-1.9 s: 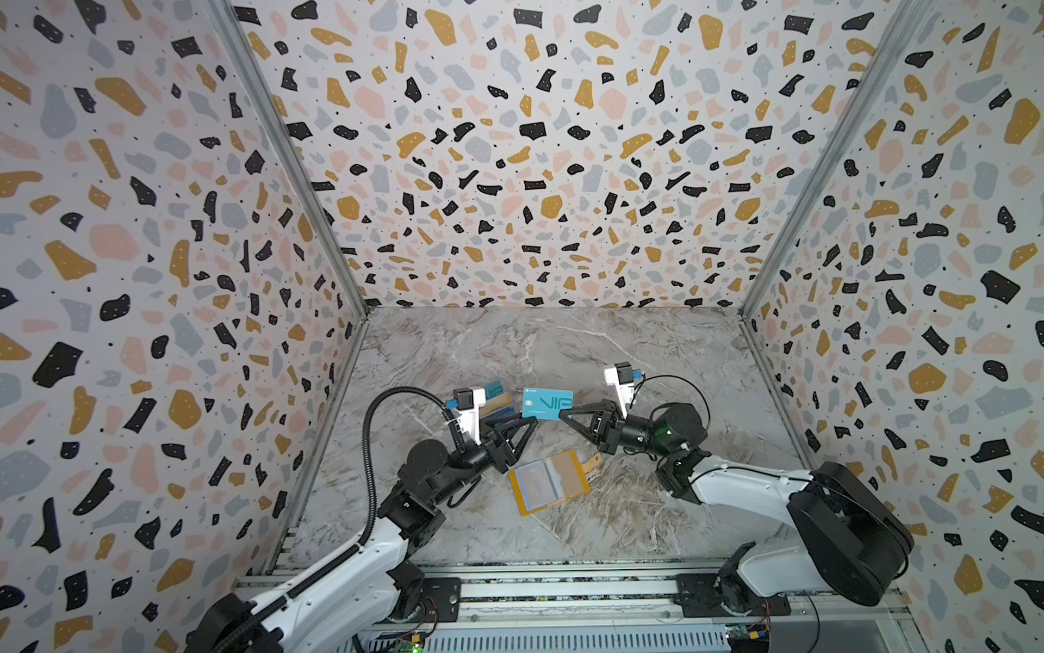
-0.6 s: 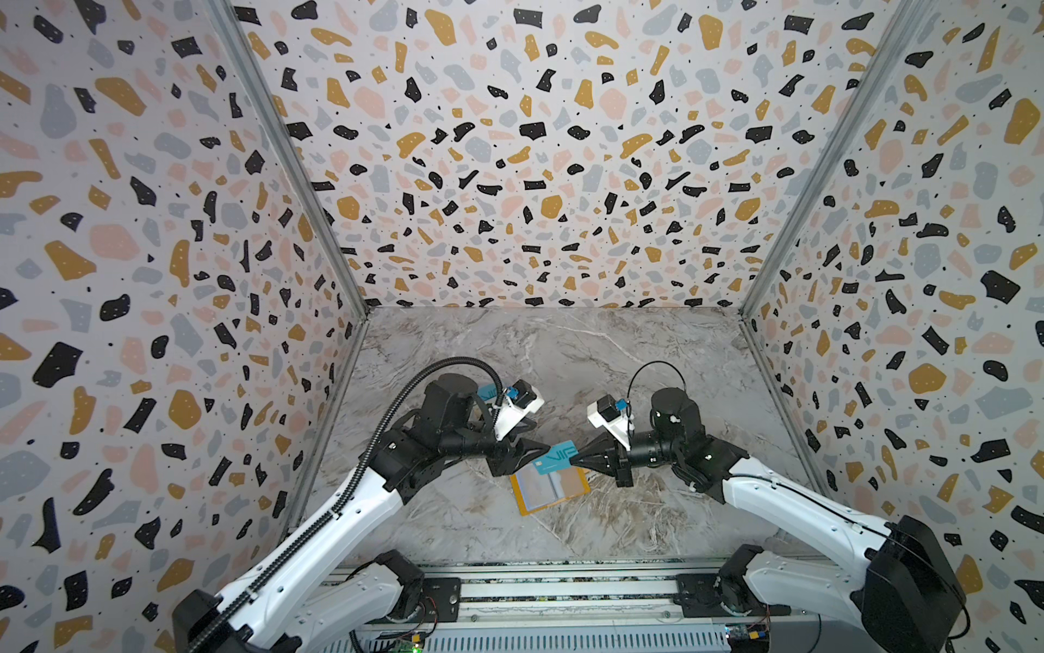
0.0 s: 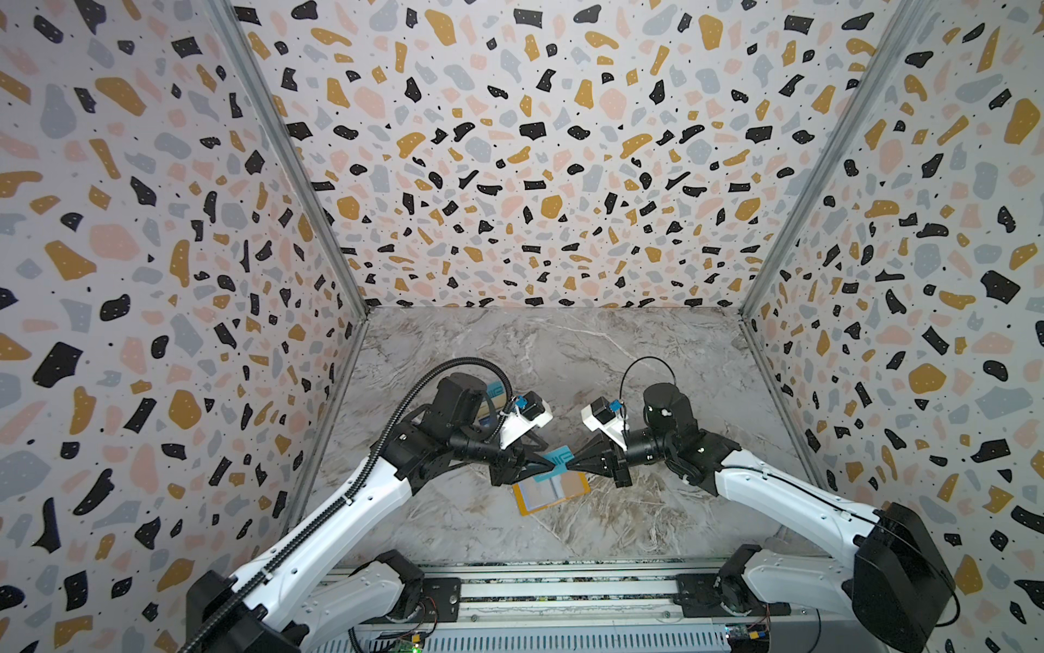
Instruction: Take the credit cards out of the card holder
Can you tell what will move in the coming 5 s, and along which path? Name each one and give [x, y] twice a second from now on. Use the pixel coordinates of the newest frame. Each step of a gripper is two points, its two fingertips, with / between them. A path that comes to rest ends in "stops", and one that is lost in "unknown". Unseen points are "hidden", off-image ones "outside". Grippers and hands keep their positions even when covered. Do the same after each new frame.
teal VIP card: [553, 462] [551, 462] [550, 460] [542, 446] [522, 413] [501, 393] [494, 375] [491, 380] [487, 389] stops
robot's left gripper: [547, 447]/[552, 466] [551, 454]/[553, 461] [552, 456]/[552, 457] [546, 448]/[546, 448] [520, 412]/[520, 412] [499, 385]/[499, 385] [499, 369]/[499, 369] [496, 376]/[496, 376] [492, 383]/[492, 383] stops
robot's right gripper: [566, 466]/[566, 465] [566, 465]/[565, 464] [565, 461]/[565, 459] [574, 459]/[577, 433] [578, 450]/[593, 420] [585, 436]/[611, 412] [593, 438]/[622, 416] stops

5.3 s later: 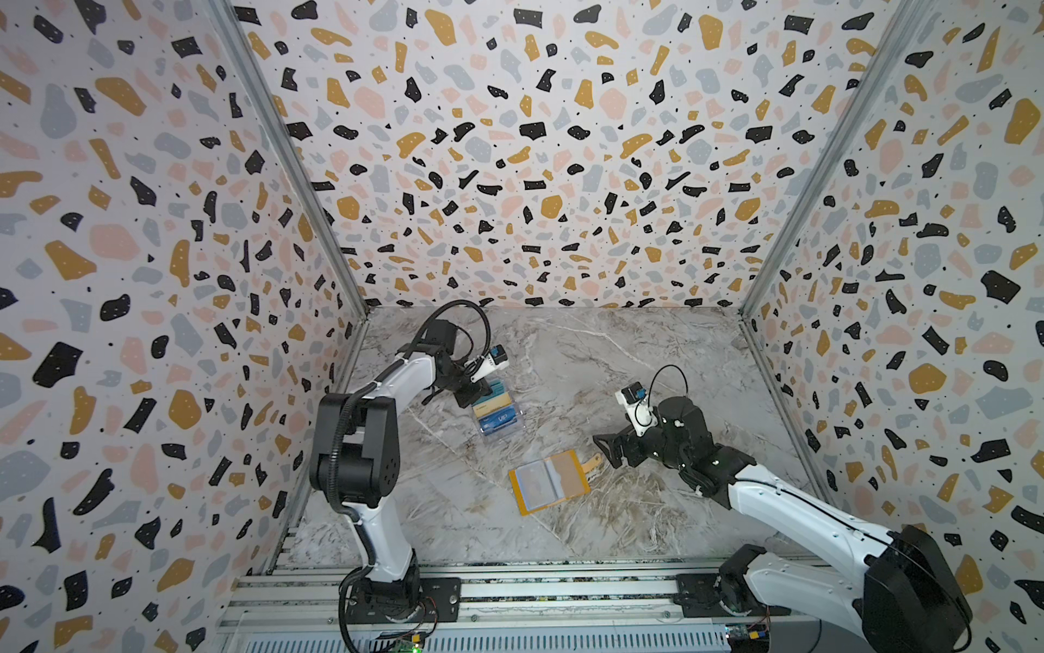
robot's left gripper: [490, 392]/[490, 392] [491, 393]/[491, 393] [490, 392]/[490, 394] [489, 391]/[490, 394] [487, 385]/[490, 390] [476, 362]/[484, 370] [476, 383]/[489, 388] [500, 424]/[511, 427] [511, 454]/[517, 455] [518, 476]/[518, 476] [519, 483]/[519, 483]
robot's right gripper: [595, 438]/[625, 418] [594, 439]/[624, 418] [594, 439]/[624, 418] [593, 439]/[623, 419] [593, 440]/[623, 419] [593, 439]/[624, 419] [580, 435]/[610, 413] [573, 448]/[601, 426] [569, 450]/[597, 428] [558, 464]/[585, 442] [539, 483]/[565, 461]

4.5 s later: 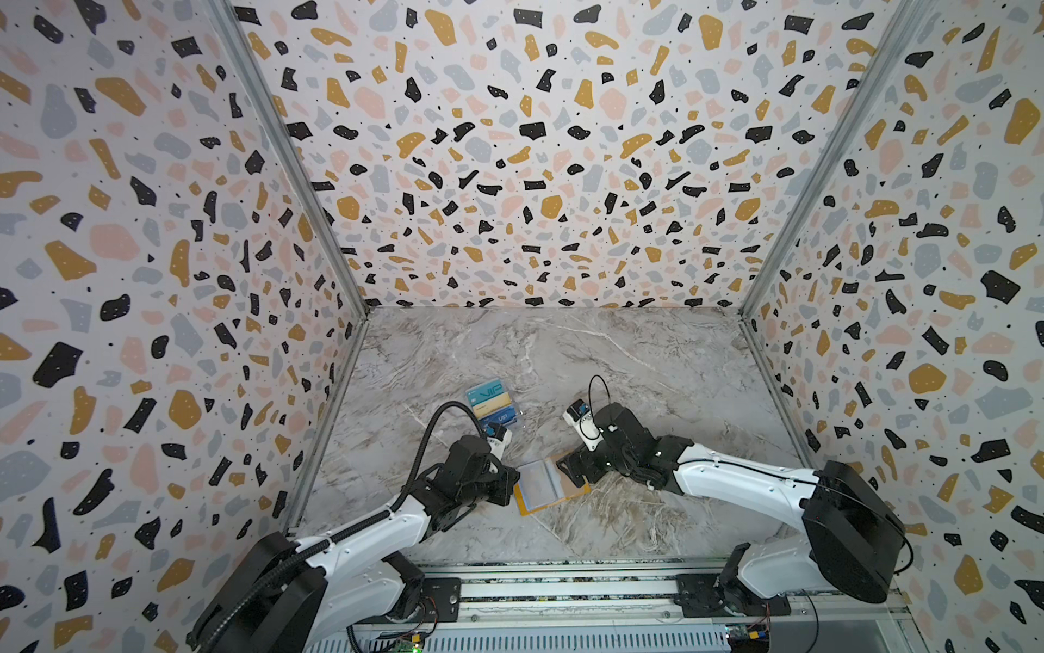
robot's right gripper: [558, 464]/[585, 442] [539, 483]/[565, 461] [532, 492]/[557, 469] [528, 490]/[552, 470] [532, 484]/[551, 470] [548, 475]/[563, 466] [548, 474]/[567, 462] [529, 500]/[552, 480] [534, 490]/[549, 478] [546, 476]/[561, 467] [566, 465]/[579, 459]

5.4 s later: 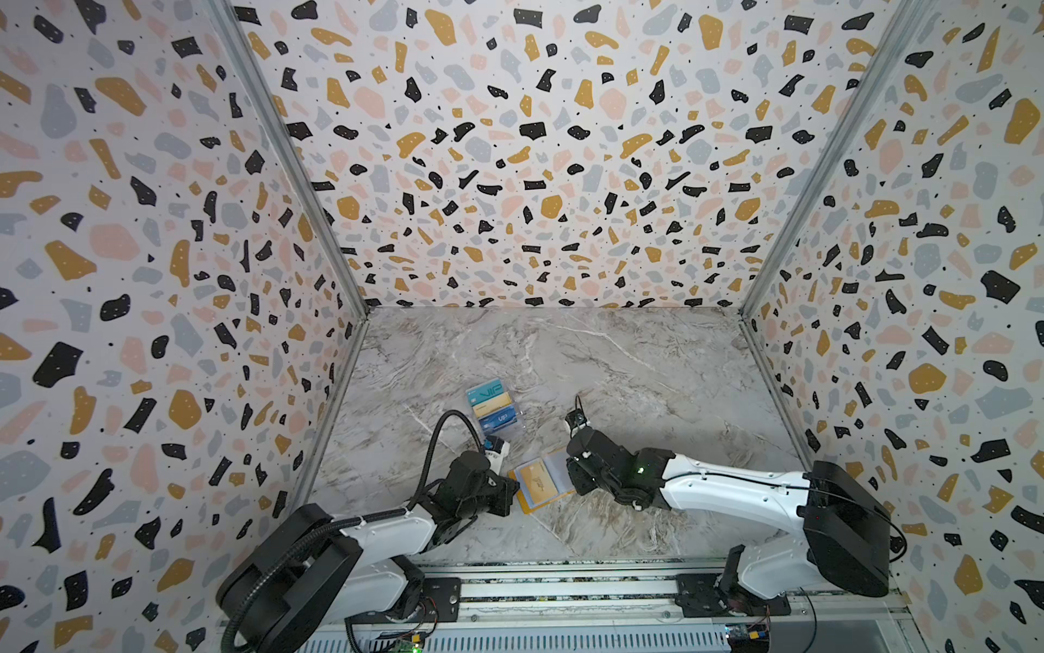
robot's right gripper: [570, 463]/[585, 455] [543, 475]/[554, 469] [540, 478]/[549, 475] [540, 478]/[547, 477] [540, 476]/[545, 476] [542, 480]/[547, 480] [543, 479]/[547, 479] [541, 478]/[546, 479] [543, 486]/[550, 485] [538, 486]/[543, 486] [535, 484]/[540, 485]

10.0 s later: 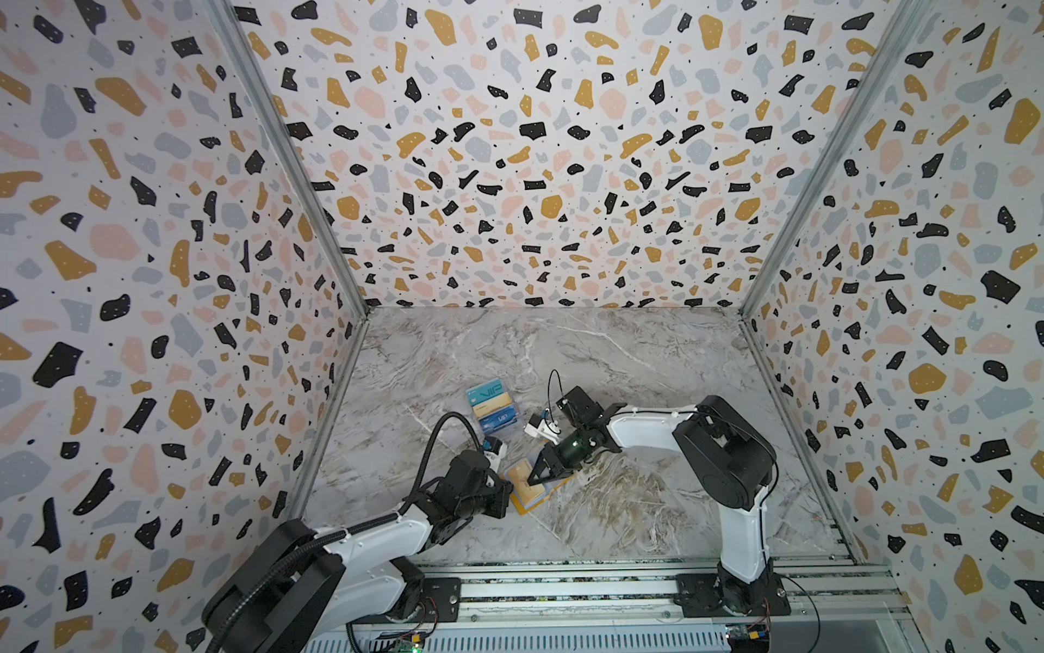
robot's right gripper: [528, 484]/[532, 484] [525, 484]/[529, 484] [529, 485]/[531, 484] [534, 480]/[536, 480] [539, 475]/[541, 475] [543, 472]/[547, 472] [539, 458]/[546, 458] [538, 472]/[544, 472] [534, 473]/[538, 474] [528, 482]/[531, 483] [525, 481]/[529, 482]

